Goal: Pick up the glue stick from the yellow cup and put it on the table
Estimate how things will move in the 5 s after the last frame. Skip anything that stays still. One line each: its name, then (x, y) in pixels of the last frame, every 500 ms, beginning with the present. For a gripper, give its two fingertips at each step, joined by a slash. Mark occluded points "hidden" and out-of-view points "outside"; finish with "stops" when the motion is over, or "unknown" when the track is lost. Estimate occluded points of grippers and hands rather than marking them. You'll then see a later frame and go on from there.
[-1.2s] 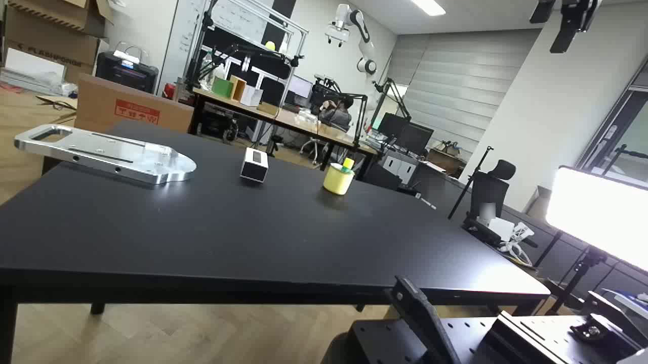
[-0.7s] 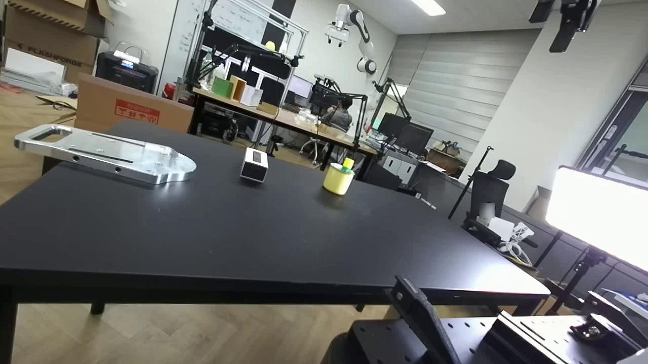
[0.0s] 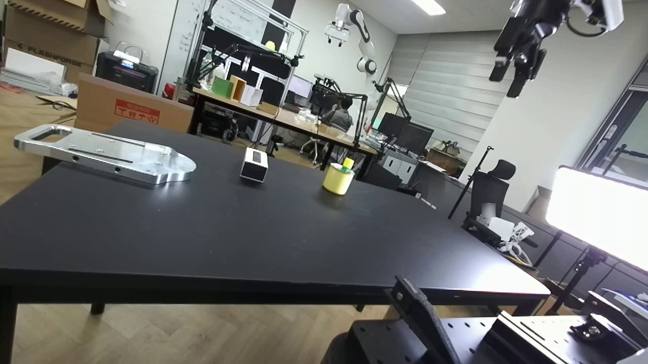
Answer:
green and yellow glue stick: (343, 174) (343, 174) (343, 174) (343, 174) (343, 174) (343, 174) (343, 174) (343, 174) (347, 167) (365, 143) (402, 136)
black robot gripper: (495, 80)/(512, 96) (472, 90)/(490, 102) (449, 101)/(468, 108) (425, 110)/(445, 114) (389, 115)/(411, 119) (362, 130)/(385, 134) (346, 149)/(369, 155) (340, 159)/(359, 164) (347, 154)/(359, 158) (367, 130)/(375, 133) (404, 124)/(411, 127)

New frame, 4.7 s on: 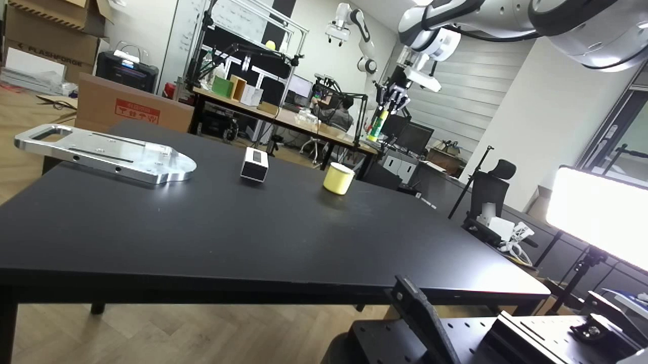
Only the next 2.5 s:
green and yellow glue stick: (379, 125) (421, 147) (449, 199) (446, 215) stops
black robot gripper: (381, 113)/(389, 116) (423, 135)/(430, 138) (451, 187)/(458, 190) (447, 202)/(456, 206) (445, 204)/(457, 209) (445, 195)/(463, 203)

